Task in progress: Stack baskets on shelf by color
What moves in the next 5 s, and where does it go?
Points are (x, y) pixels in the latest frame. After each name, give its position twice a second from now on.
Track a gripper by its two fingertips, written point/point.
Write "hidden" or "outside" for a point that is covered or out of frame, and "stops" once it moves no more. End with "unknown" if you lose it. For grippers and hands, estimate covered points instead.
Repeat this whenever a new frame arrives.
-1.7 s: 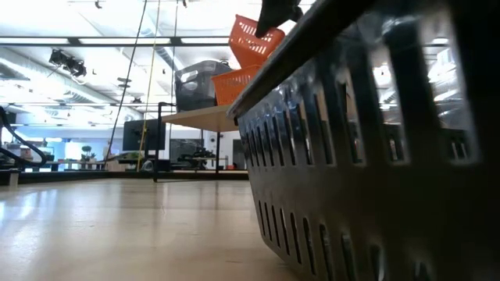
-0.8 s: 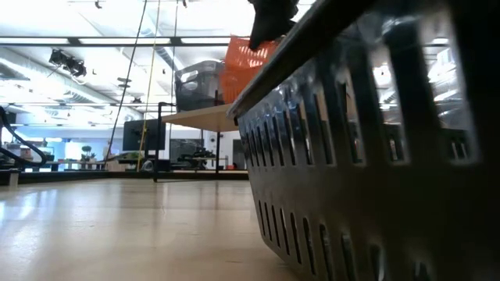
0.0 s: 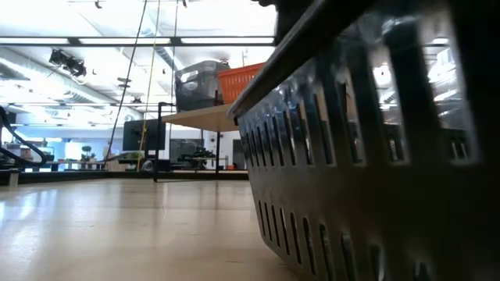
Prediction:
black slotted basket: (383, 148) (383, 148) (383, 148) (383, 148) (383, 148) (375, 96) (367, 44) (364, 12) (351, 8) (326, 24) (319, 39)
robot's left gripper: outside outside outside outside (283, 7)/(190, 21) (287, 172)/(224, 203) (269, 147)/(266, 148) outside outside (288, 39)/(288, 39) (286, 40)/(285, 40)
robot's right gripper: (272, 44)/(275, 49) (343, 2)/(342, 12) outside outside outside outside outside outside outside outside outside

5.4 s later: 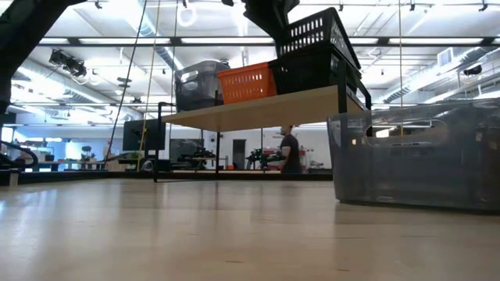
black slotted basket: (318, 44) (315, 60) (316, 67) stops
translucent grey bin: (426, 156) (426, 156) (426, 156) (426, 156) (426, 156) (426, 156) (416, 147) (403, 136) (391, 125) (313, 86) (274, 19)
robot's left gripper: (286, 40)/(282, 40) (283, 49)/(279, 48) (281, 42)/(277, 42) outside (389, 22)/(379, 23) (393, 54)/(377, 58) (387, 87)/(378, 96) (352, 124)/(345, 132) (322, 147)/(314, 152) (251, 142)/(249, 142) (193, 16)/(192, 16)

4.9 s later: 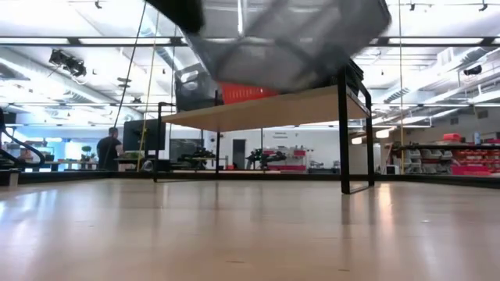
translucent grey bin: (283, 23) (237, 0) (227, 4) (216, 8) (212, 26) (205, 44) (206, 45) (209, 46) (213, 45) (218, 64) (216, 64)
robot's left gripper: (205, 40)/(203, 40) outside (194, 12)/(193, 12) (185, 27)/(184, 27) (176, 42)/(175, 42) (167, 52)/(166, 53) (170, 53)/(168, 54) (174, 51)/(170, 53) (177, 50)/(174, 52) (181, 64)/(177, 66) (182, 60)/(177, 63)

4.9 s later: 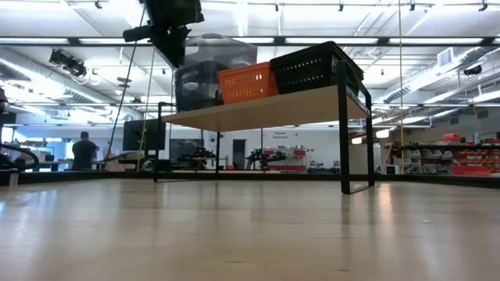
translucent grey bin: (217, 63) (211, 72) (210, 77) stops
orange slotted basket: hidden hidden hidden hidden hidden hidden hidden hidden (439, 128) (346, 16) (268, 16)
robot's left gripper: (181, 60)/(177, 63) (186, 59)/(177, 64) (185, 51)/(173, 59) (187, 34)/(181, 41) (195, 8)/(195, 7) outside outside outside outside outside outside

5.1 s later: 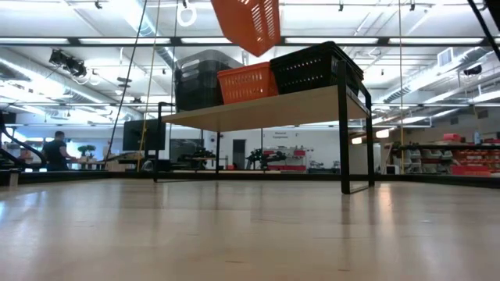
orange slotted basket: (248, 16) (253, 35) (258, 41) (259, 43) (259, 43) (259, 43) (259, 44) (254, 70) (252, 79) stops
robot's right gripper: outside (253, 21)/(253, 21) (263, 35)/(263, 35) (263, 35)/(263, 35) (263, 35)/(263, 35) (263, 35)/(263, 36) (263, 34)/(263, 35) (267, 48)/(270, 50) (262, 45)/(268, 51) (264, 42)/(268, 47) (231, 52)/(237, 57)

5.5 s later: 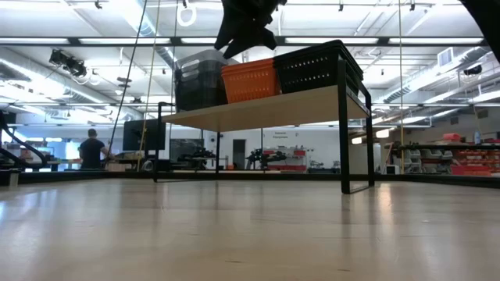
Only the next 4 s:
robot's right gripper: (216, 46)/(224, 55) (222, 70)/(230, 77) (207, 63)/(216, 71) (208, 63)/(215, 69) (217, 70)/(224, 75) (219, 42)/(226, 49) (282, 12)/(287, 21) outside outside

